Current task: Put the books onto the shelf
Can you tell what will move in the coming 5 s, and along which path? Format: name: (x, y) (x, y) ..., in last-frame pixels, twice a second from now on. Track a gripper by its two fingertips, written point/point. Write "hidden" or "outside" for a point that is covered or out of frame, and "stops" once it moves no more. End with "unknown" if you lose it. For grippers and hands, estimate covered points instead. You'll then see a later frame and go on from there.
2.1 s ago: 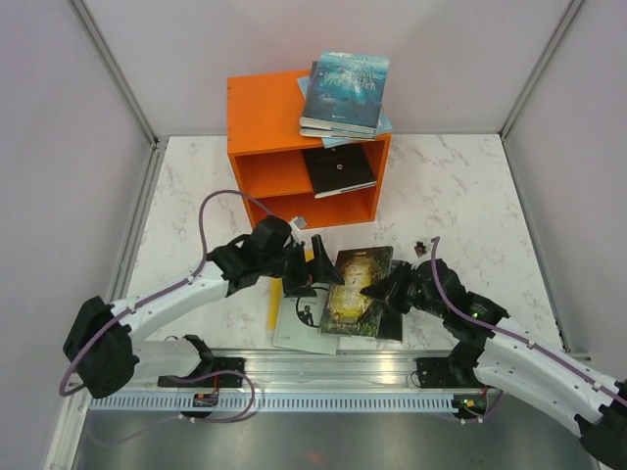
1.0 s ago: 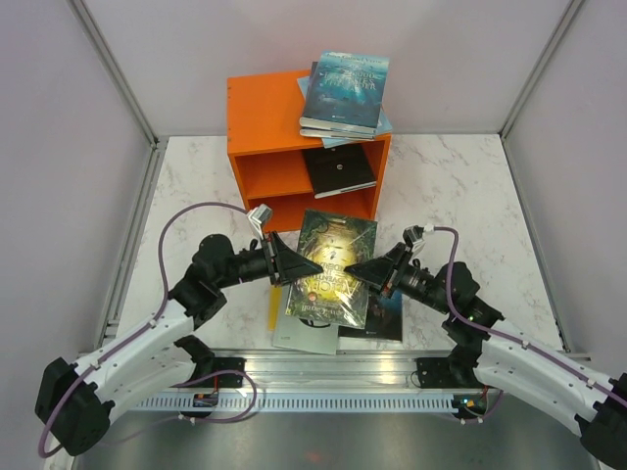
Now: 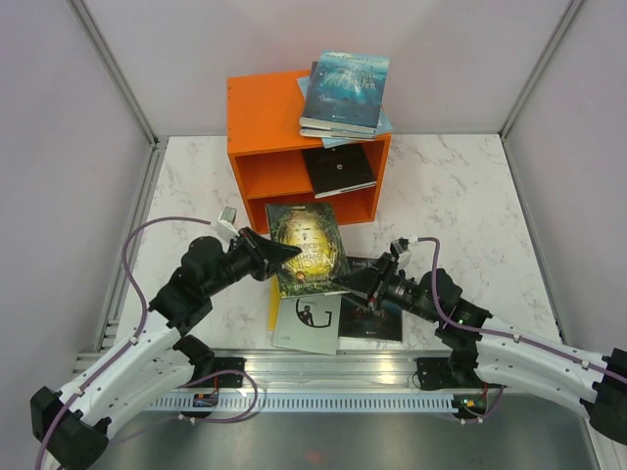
green and gold book: (309, 250) (317, 225) (325, 201) (332, 180) (334, 172) (336, 165) (336, 164) (335, 163) stops
robot's left gripper: (298, 250)/(299, 248) (293, 246)/(293, 243) (281, 264)/(295, 250) (277, 263)/(293, 251) (275, 260)/(291, 248) (276, 260)/(292, 248) (275, 259)/(292, 247) (275, 259)/(291, 247) (272, 261)/(289, 249) (271, 284)/(292, 272) (275, 305)/(295, 296)
robot's right gripper: (332, 280)/(333, 287) (329, 272)/(329, 273) (342, 243)/(343, 244) (349, 200)/(350, 202) (353, 179)/(354, 180) (355, 187)/(358, 198) (360, 196)/(363, 205) (357, 193)/(358, 199) (357, 184)/(358, 189) (375, 187)/(381, 204) (345, 278)/(358, 291)

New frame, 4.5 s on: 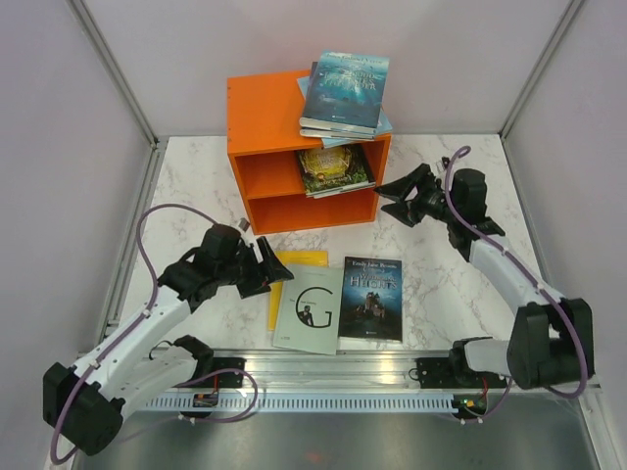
pale book with letter G: (309, 308) (307, 307) (305, 306) (304, 296) (303, 285) (302, 273) (297, 265) (298, 263) (298, 251) (299, 222) (323, 161)
robot's left gripper: (271, 287)/(292, 275) (275, 305)/(296, 296) (294, 306)/(308, 298) (299, 308)/(303, 306) (296, 294)/(299, 291) (299, 267)/(300, 263) (296, 265)/(296, 260) (296, 271)/(297, 257) (278, 268)/(286, 252) (273, 272)/(284, 258) (272, 273)/(284, 258)
robot's right gripper: (375, 191)/(383, 207) (344, 280)/(358, 292) (318, 300)/(334, 310) (314, 303)/(330, 312) (331, 297)/(347, 307) (333, 290)/(345, 303) (320, 280)/(324, 290) (322, 281)/(323, 284) (321, 269)/(322, 272) (322, 238)/(324, 242) (343, 170)/(344, 175)

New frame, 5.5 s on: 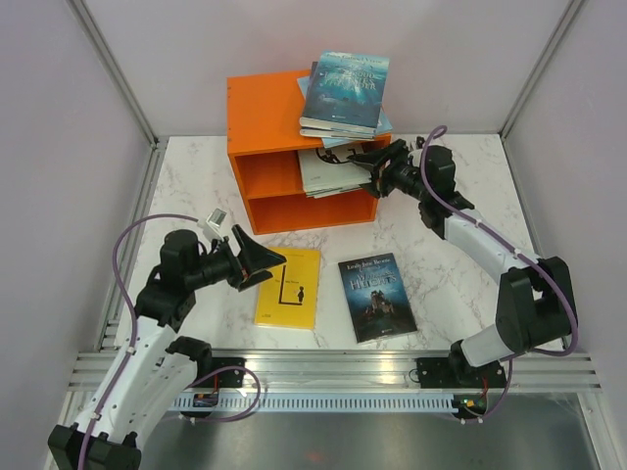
yellow book: (288, 288) (288, 288) (288, 288) (288, 288) (288, 288) (288, 288) (288, 286) (288, 282) (291, 282) (292, 273) (294, 270)
robot's left gripper: (272, 272)/(284, 258) (273, 273)/(286, 258) (273, 274)/(287, 258) (272, 274)/(286, 259) (265, 282)/(282, 266) (245, 295)/(270, 275) (246, 295)/(271, 278) (277, 292)/(295, 282) (286, 294)/(288, 292) (289, 279)/(291, 277) (290, 285)/(291, 282)
robot's right gripper: (350, 158)/(352, 175) (357, 182)/(361, 200) (360, 193)/(361, 198) (356, 179)/(357, 184) (362, 192)/(367, 210) (344, 269)/(358, 279) (322, 298)/(340, 303) (301, 284)/(316, 290) (321, 296)/(338, 301) (322, 297)/(340, 307) (319, 290)/(330, 303)

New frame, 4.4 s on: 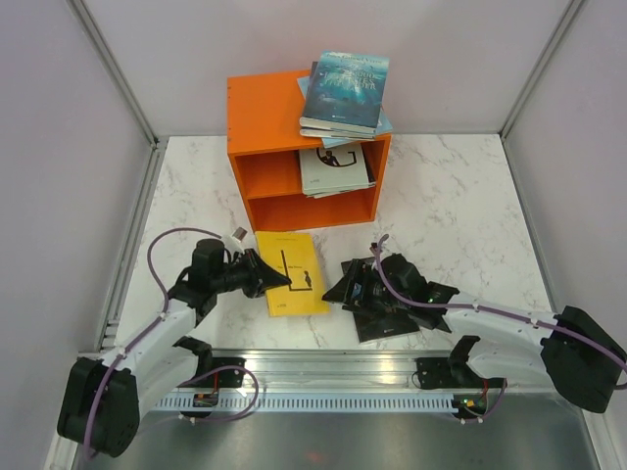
yellow book: (292, 273) (293, 271) (295, 268) (311, 255) (328, 242) (328, 208) (328, 198) (334, 194) stops
robot's left gripper: (288, 282)/(290, 280) (290, 283)/(291, 281) (291, 277)/(291, 274) (291, 282)/(296, 260) (277, 287)/(290, 270) (274, 295)/(289, 278) stops
robot's right gripper: (324, 298)/(342, 306) (319, 292)/(332, 305) (318, 286)/(320, 292) (325, 286)/(325, 287) (350, 263)/(351, 264) (346, 225)/(347, 226) (345, 219)/(345, 221) (355, 211)/(355, 213) (350, 207)/(350, 209) (355, 212)/(360, 240) (371, 230)/(389, 254)

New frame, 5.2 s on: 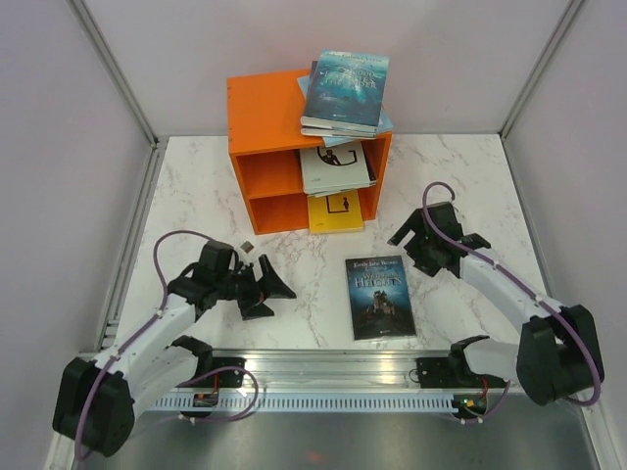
dark blue Wuthering Heights book: (380, 298) (372, 298) (364, 298) (350, 296) (325, 292) (312, 289) (317, 281) (318, 275) (318, 262) (316, 213) (326, 190)
robot's left gripper: (275, 312)/(295, 296) (307, 321)/(332, 309) (340, 317)/(365, 305) (352, 308)/(358, 306) (320, 308)/(325, 305) (318, 300)/(321, 296) (322, 295)/(324, 291) (321, 293)/(324, 284) (283, 298)/(294, 282) (262, 314)/(279, 298) (255, 314)/(275, 300)
robot's right gripper: (391, 242)/(414, 263) (397, 285)/(423, 303) (364, 286)/(383, 301) (362, 297)/(380, 313) (361, 300)/(377, 319) (351, 304)/(363, 326) (342, 298)/(348, 317) (339, 295)/(340, 299) (333, 273)/(335, 278) (328, 224)/(329, 229) (339, 202)/(340, 207)

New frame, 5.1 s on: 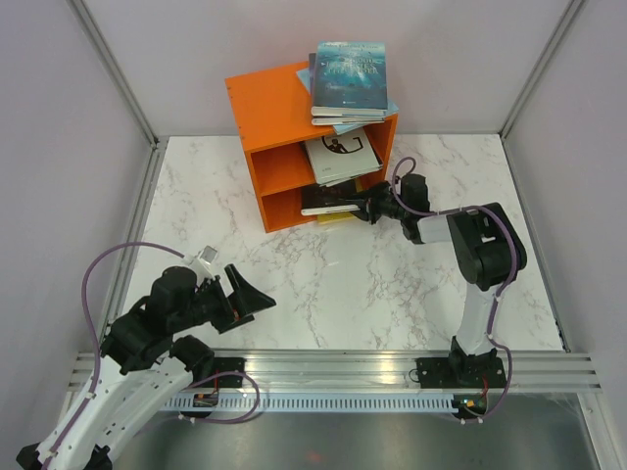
robot's left gripper: (254, 315)/(274, 300) (246, 322)/(265, 307) (242, 324)/(260, 306) (243, 322)/(263, 302) (244, 274)/(274, 256) (220, 245)/(252, 239) (213, 255)/(246, 254) (201, 243)/(234, 241) (208, 230)/(238, 230) stops
robot's right gripper: (342, 200)/(342, 205) (352, 200)/(353, 204) (356, 208)/(362, 225) (376, 217)/(387, 237) (371, 218)/(386, 232) (395, 205)/(414, 207) (414, 223)/(437, 223) (417, 231)/(444, 234) (420, 242)/(453, 241) (422, 250)/(454, 252) (425, 224)/(457, 226)

